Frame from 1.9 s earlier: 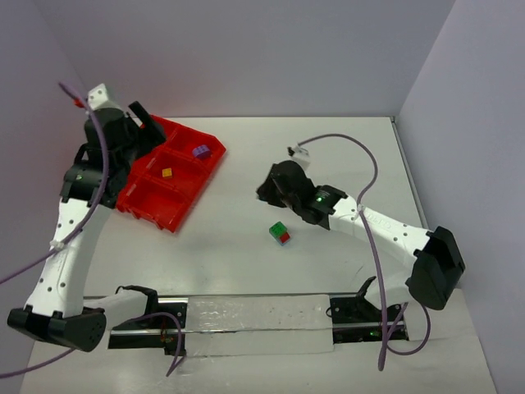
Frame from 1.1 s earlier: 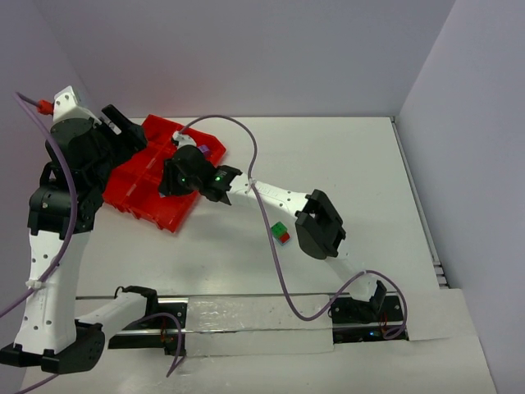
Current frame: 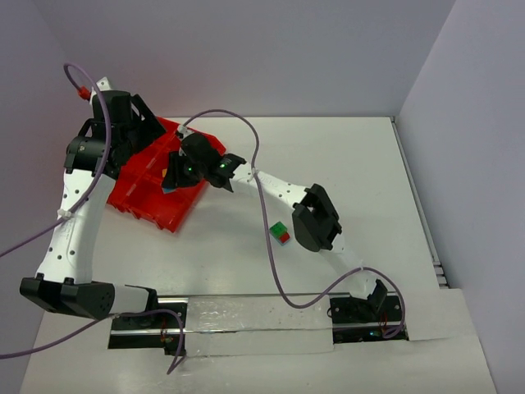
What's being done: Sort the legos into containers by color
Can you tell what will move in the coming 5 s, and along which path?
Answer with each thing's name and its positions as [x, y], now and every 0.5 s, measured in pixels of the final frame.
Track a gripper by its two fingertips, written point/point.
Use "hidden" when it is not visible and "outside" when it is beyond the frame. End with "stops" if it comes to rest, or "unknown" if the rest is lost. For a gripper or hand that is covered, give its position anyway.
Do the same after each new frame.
small square teal brick: [168, 189] [171, 204] [158, 203] [150, 197] hidden hidden hidden [150, 197] [150, 197] [150, 197] hidden
rounded green brick: [277, 229] [277, 229] [277, 229] [277, 229] [277, 229] [277, 229] [277, 229] [277, 229] [277, 228] [277, 225] [264, 174]
square green brick: [280, 232] [280, 232] [280, 232] [280, 232] [280, 232] [280, 232] [280, 232] [280, 232] [280, 231] [280, 229] [271, 175]
curved red brick: [282, 236] [282, 236] hidden [282, 236] [282, 236] [282, 236] [282, 236] [282, 236] [282, 234] [283, 232] [277, 180]
long teal brick: [282, 239] [282, 239] [282, 239] [282, 239] [282, 239] [282, 239] [282, 239] [282, 239] [282, 237] [283, 235] [281, 184]
robot's left gripper: [138, 142]/[160, 127] [144, 147]/[165, 132] [149, 149]/[170, 135] [145, 141]/[168, 127] [190, 150]/[213, 145] [261, 209]/[277, 219] [268, 221]/[286, 234] [268, 224]/[282, 235] [270, 226]/[281, 234] [273, 227]/[280, 232] [262, 176]/[270, 179]
robot's right gripper: [163, 187]/[172, 186] [167, 202]/[175, 201] [153, 201]/[173, 198] [206, 189]/[229, 184] [285, 206]/[310, 208] [313, 205]/[336, 214] [317, 207]/[340, 217] [316, 209]/[340, 218] [316, 209]/[339, 218] [316, 209]/[340, 217] [298, 193]/[322, 197]

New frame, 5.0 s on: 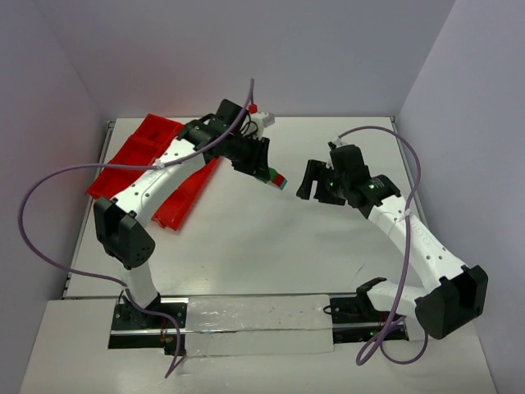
rounded green brick: [264, 174] [267, 156] [253, 163] [247, 153] [242, 157] [239, 165] [236, 169] [235, 172] [233, 172] [191, 157] [143, 145]
square green brick: [271, 175] [275, 155] [261, 161] [254, 151] [250, 155] [246, 163] [244, 167] [246, 171] [252, 176] [259, 179] [264, 180]
curved red brick: [277, 180] [283, 158] [269, 165] [263, 154] [259, 158] [256, 166] [254, 169] [256, 173] [261, 178] [268, 181] [273, 182]
long teal brick: [281, 184] [288, 161] [276, 167] [269, 157] [265, 161] [262, 168] [260, 172] [260, 173] hidden hidden hidden
robot's left gripper: [262, 176]/[270, 179] [266, 157]/[271, 156] [254, 164]/[258, 162] [245, 153]/[249, 150] [243, 159]/[247, 155] [240, 167]/[242, 163] [238, 173]/[240, 169] [237, 175]/[239, 172] [235, 176]/[238, 172] [205, 160]/[209, 156] [141, 149]/[146, 142]
robot's right gripper: [298, 193]/[322, 197] [281, 185]/[301, 184] [275, 177]/[294, 177] [270, 163]/[288, 162] [276, 188]/[291, 170] [266, 194]/[279, 167] [252, 188]/[261, 162] [244, 180]/[248, 169] [251, 186]/[256, 174] [256, 189]/[261, 177] [263, 189]/[269, 177]

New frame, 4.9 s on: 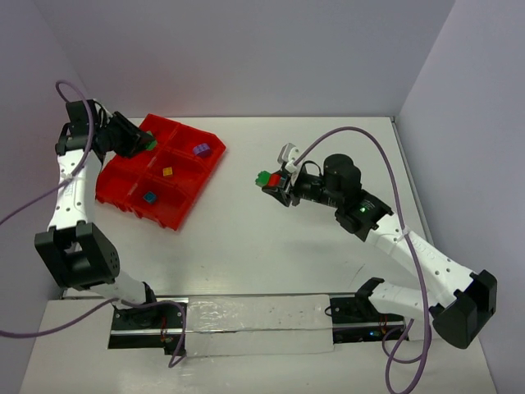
rounded green brick: [150, 140] [113, 163] [123, 178] [127, 185] [126, 185] [126, 185] [126, 185] hidden hidden hidden hidden
square green brick: [263, 179] [267, 184] [267, 186] [265, 192] [259, 198] [248, 190] [239, 178] [235, 177] [233, 179] [229, 178] [206, 177]
curved red brick: [272, 181] [276, 186] [276, 189] [274, 194] [270, 199] [258, 193] [245, 184] [243, 183] [242, 185] [245, 187] [250, 189]
long teal brick: hidden hidden hidden hidden [272, 205] [264, 199] [253, 189] [250, 187] [249, 189] [252, 192] [257, 193]
robot's left gripper: [148, 146]/[153, 139] [112, 168]/[117, 160] [112, 190]/[121, 177] [118, 179]/[135, 164] [210, 156]/[221, 157] [216, 160]/[220, 165] [225, 168]/[226, 174] [232, 169]/[233, 174] [237, 173]/[237, 176] [237, 175]/[237, 177] [211, 160]/[211, 163]
robot's right gripper: [263, 188]/[268, 177] [265, 193]/[271, 182] [266, 195]/[271, 184] [265, 198]/[270, 187] [262, 212]/[264, 200] [247, 196]/[248, 188] [240, 187]/[242, 182] [237, 187]/[239, 183] [236, 189]/[237, 185] [236, 190]/[238, 186] [251, 192]/[254, 188]

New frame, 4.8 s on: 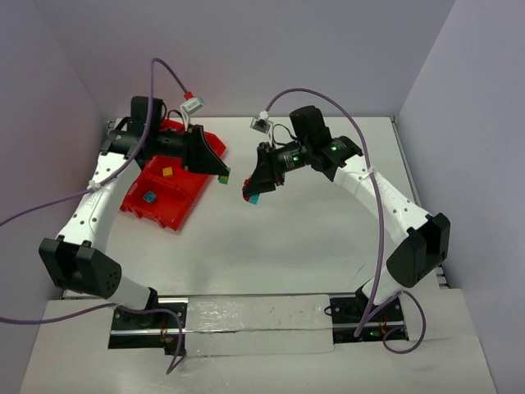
square green brick: [224, 176] [179, 180] [134, 184] [112, 186] [116, 195] hidden hidden hidden [116, 195] stops
curved red brick: [248, 190] [254, 188] [260, 186] [262, 185] [262, 184] [258, 178] [253, 146] [249, 133] [246, 132] stops
long teal brick: [255, 194] [261, 192] [266, 190] [269, 189] [268, 188] [264, 184] [257, 152] [252, 141] [250, 139] stops
robot's left gripper: [228, 169]/[228, 171] [168, 141]/[172, 139] [108, 177]/[113, 170] [107, 189]/[113, 182] [103, 185]/[120, 167] [181, 148]/[194, 143] [218, 164]/[223, 161] [232, 155]/[235, 152] [240, 150]/[241, 145] [245, 142]/[244, 139] [246, 142]/[245, 139]
robot's right gripper: [243, 193]/[246, 189] [255, 185]/[260, 182] [258, 186]/[264, 183] [258, 186]/[265, 182] [258, 186]/[265, 182] [255, 183]/[260, 179] [246, 144]/[251, 145] [244, 130]/[249, 133] [241, 128]/[246, 131] [237, 130]/[242, 133] [236, 127]/[241, 130]

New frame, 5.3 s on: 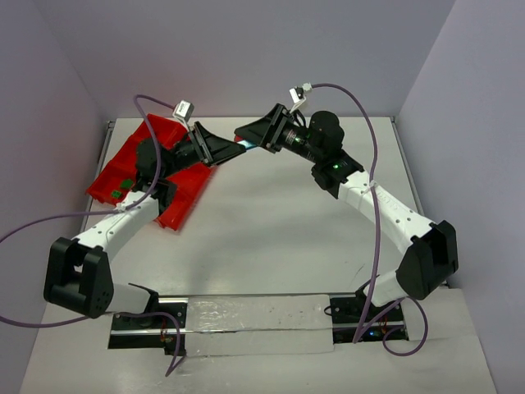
curved red brick: [244, 136] [244, 144] [246, 148] [264, 133] [267, 129] [254, 127] [248, 129] [246, 130] stops
long teal brick: [247, 144] [248, 151] [251, 155] [267, 142] [268, 137] [256, 135] [251, 137] [249, 138] stops
robot's left gripper: [245, 148]/[244, 146] [245, 155]/[244, 154] [243, 164]/[244, 163] [243, 171]/[243, 171] [230, 155]/[232, 149] [246, 152]/[243, 145] [249, 147]/[246, 143] stops
robot's right gripper: [236, 129]/[243, 133] [237, 137]/[241, 138] [237, 145]/[242, 148] [258, 126]/[264, 131] [262, 121]/[268, 126] [247, 120]/[251, 124] [239, 124]/[243, 128] [238, 125]/[241, 128] [237, 124]/[240, 127] [237, 125]/[240, 129] [236, 128]/[242, 132]

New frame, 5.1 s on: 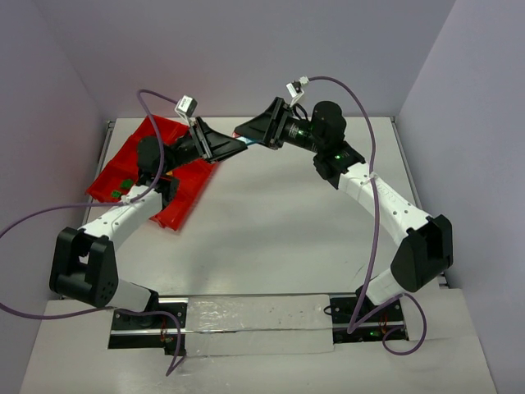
curved red brick: [244, 132] [247, 138] [250, 146] [249, 158] [249, 158] [249, 158] [248, 159] [255, 143] [278, 133] [284, 136] [285, 140]
long teal brick: [247, 140] [250, 147] [252, 155] [250, 167] [250, 167] [249, 167] [248, 168] [248, 168] [209, 157] [171, 176] [148, 195]
robot's left gripper: [246, 145]/[245, 142] [247, 153]/[247, 150] [246, 157]/[246, 157] [244, 169]/[245, 169] [244, 168]/[245, 169] [244, 168]/[244, 169] [243, 169]/[243, 170] [243, 169]/[243, 171] [207, 162]/[210, 163] [162, 193]/[169, 188] [144, 204]/[151, 197]
robot's right gripper: [235, 129]/[243, 135] [249, 122]/[263, 126] [260, 144]/[273, 139] [257, 160]/[263, 155] [250, 158]/[256, 155] [247, 158]/[249, 156] [246, 158]/[247, 157] [256, 141]/[257, 143] [276, 131]/[282, 134] [284, 135]/[291, 137] [283, 138]/[290, 140]

